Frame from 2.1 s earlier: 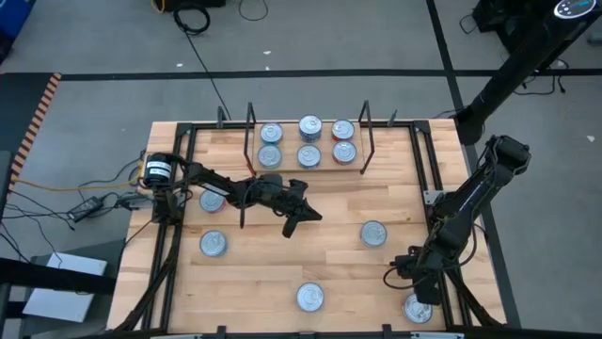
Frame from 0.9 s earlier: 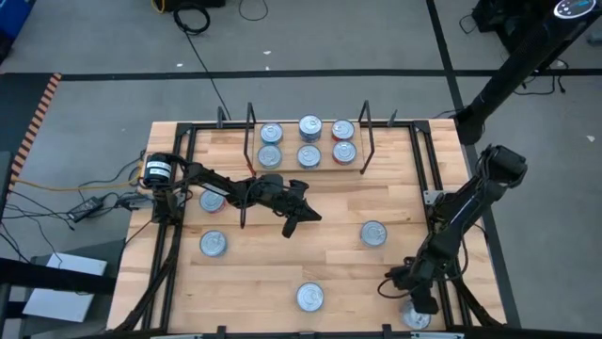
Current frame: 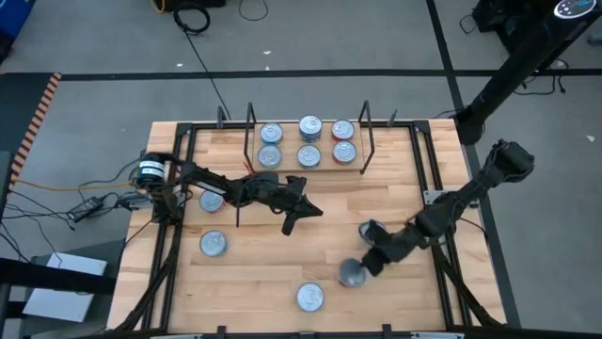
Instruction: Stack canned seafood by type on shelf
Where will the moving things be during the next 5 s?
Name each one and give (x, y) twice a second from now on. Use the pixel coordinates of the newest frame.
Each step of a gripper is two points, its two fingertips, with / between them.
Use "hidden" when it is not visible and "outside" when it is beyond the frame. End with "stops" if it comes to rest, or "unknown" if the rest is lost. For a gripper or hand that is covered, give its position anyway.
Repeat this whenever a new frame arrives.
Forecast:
red-labelled seafood can: (352, 273) (322, 227) (319, 172) (334, 142) (341, 135) (341, 128) stops
robot's left gripper: (322, 214)/(322, 214) (310, 185)/(310, 185) (304, 179)/(304, 179) stops
robot's right gripper: (361, 266)/(361, 266) (331, 226)/(331, 226) (324, 166)/(324, 166) (352, 132)/(352, 132) (350, 132)/(350, 132) (344, 117)/(344, 117) (348, 113)/(348, 113) (344, 114)/(344, 114) (345, 115)/(345, 115) (347, 121)/(347, 120) (344, 121)/(346, 115)

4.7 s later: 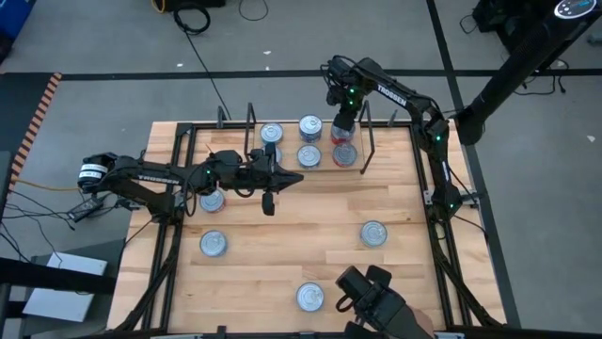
robot's left gripper: (303, 177)/(303, 178) (303, 177)/(303, 178) (303, 178)/(303, 178) (303, 178)/(303, 178) (285, 180)/(285, 181) (257, 222)/(256, 223) (238, 241)/(238, 241) (240, 243)/(240, 243) (229, 238)/(229, 238) (217, 243)/(217, 243) (232, 253)/(232, 253)
robot's right gripper: (346, 120)/(347, 118) (342, 122)/(344, 116) (343, 130)/(343, 129) (344, 125)/(344, 125) (333, 113)/(333, 113) (300, 137)/(300, 137) (269, 180)/(269, 180) (265, 220)/(265, 220) (295, 213)/(295, 213) (316, 201)/(316, 201) (316, 202)/(316, 202)

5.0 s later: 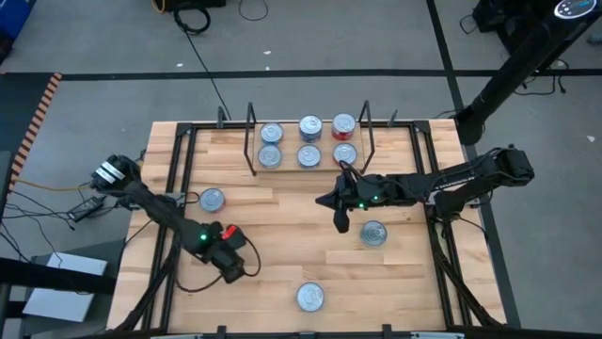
light blue seafood can: hidden (213, 244) hidden hidden (249, 231) (254, 233) (255, 233) (282, 242) (305, 249) (312, 250) (312, 250)
robot's left gripper: (233, 254)/(233, 254) (261, 250)/(261, 250) (223, 244)/(223, 244) (222, 255)/(222, 255) (258, 237)/(258, 237) (251, 220)/(251, 220) (240, 227)/(240, 227) (263, 235)/(263, 235) (290, 240)/(290, 240) (305, 226)/(305, 226) (314, 230)/(314, 230)
robot's right gripper: (316, 202)/(316, 202) (316, 203)/(316, 203) (316, 209)/(316, 208) (316, 208)/(316, 208) (316, 208)/(316, 207) (316, 208)/(316, 207) (318, 209)/(318, 209) (321, 211)/(321, 211) (324, 227)/(325, 227) (326, 262)/(326, 261) (323, 272)/(323, 272)

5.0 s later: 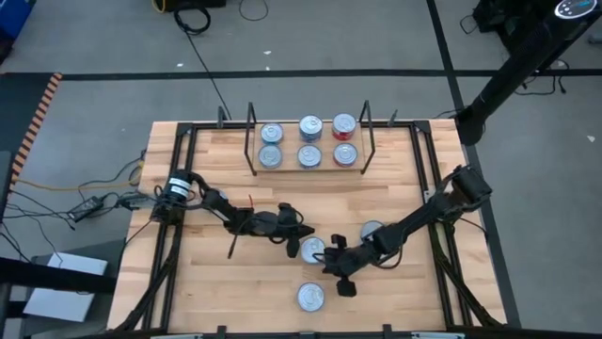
robot's left gripper: (314, 230)/(314, 230) (313, 232)/(313, 232) (308, 232)/(308, 232) (309, 231)/(309, 231) (311, 236)/(311, 236) (310, 238)/(310, 238) (309, 242)/(309, 242) (307, 237)/(307, 237) (296, 228)/(296, 228) (296, 233)/(296, 239) (298, 241)/(299, 250)
robot's right gripper: (323, 272)/(323, 272) (315, 270)/(315, 270) (315, 272)/(315, 271) (314, 272)/(314, 272) (309, 260)/(309, 260) (308, 250)/(308, 249) (306, 243)/(306, 242) stops

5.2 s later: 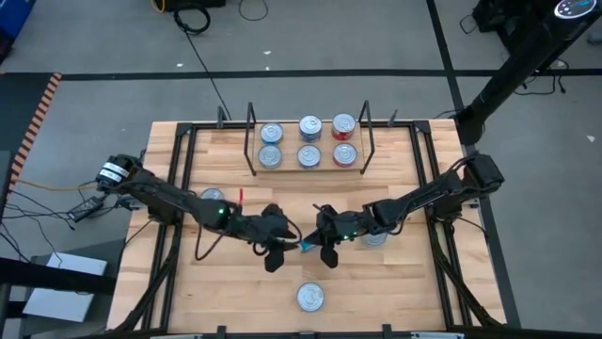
light blue seafood can: (309, 243) (309, 243) (309, 243) (310, 242) (309, 242) hidden hidden hidden hidden (293, 208) (293, 208)
robot's left gripper: (296, 237)/(297, 246) (298, 238)/(302, 253) (298, 230)/(306, 250) (298, 226)/(308, 244) (302, 229)/(308, 250) (305, 233)/(310, 248) (306, 235)/(309, 245) (305, 211)/(307, 218) (314, 195)/(314, 196) (295, 196)/(295, 196) (289, 200)/(289, 200)
robot's right gripper: (304, 241)/(304, 240) (336, 228)/(336, 227) (360, 209)/(360, 208) (364, 209)/(364, 208) (362, 206)/(362, 205) (361, 204)/(362, 203) (361, 201)/(361, 200) (361, 201)/(361, 201) (362, 206)/(362, 205) (357, 214)/(358, 214) (357, 212)/(358, 211)

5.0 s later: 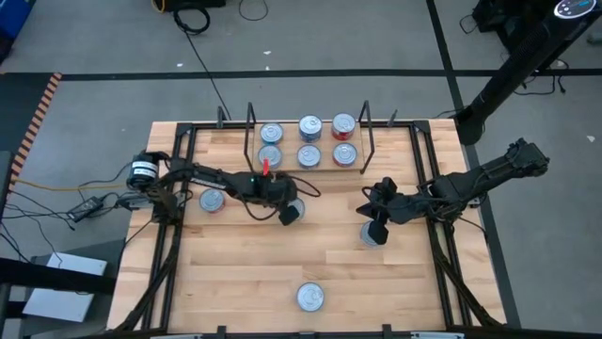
light blue seafood can: (293, 208) (293, 208) (294, 211) (303, 222) (312, 234) stops
robot's left gripper: (288, 198)/(288, 198) (299, 223)/(299, 223) (292, 202)/(292, 202) (306, 222)/(306, 222) (326, 223)/(326, 223) (310, 214)/(310, 214) (307, 218)/(307, 218) (310, 221)/(310, 221) (310, 223)/(310, 223) (312, 221)/(312, 221) (306, 225)/(306, 226)
robot's right gripper: (357, 212)/(358, 211) (357, 212)/(358, 211) (357, 212)/(357, 211) (357, 212)/(357, 211) (351, 221)/(351, 221) (325, 252)/(325, 252) (319, 253)/(319, 253) (314, 244)/(314, 244) (310, 232)/(310, 231) stops

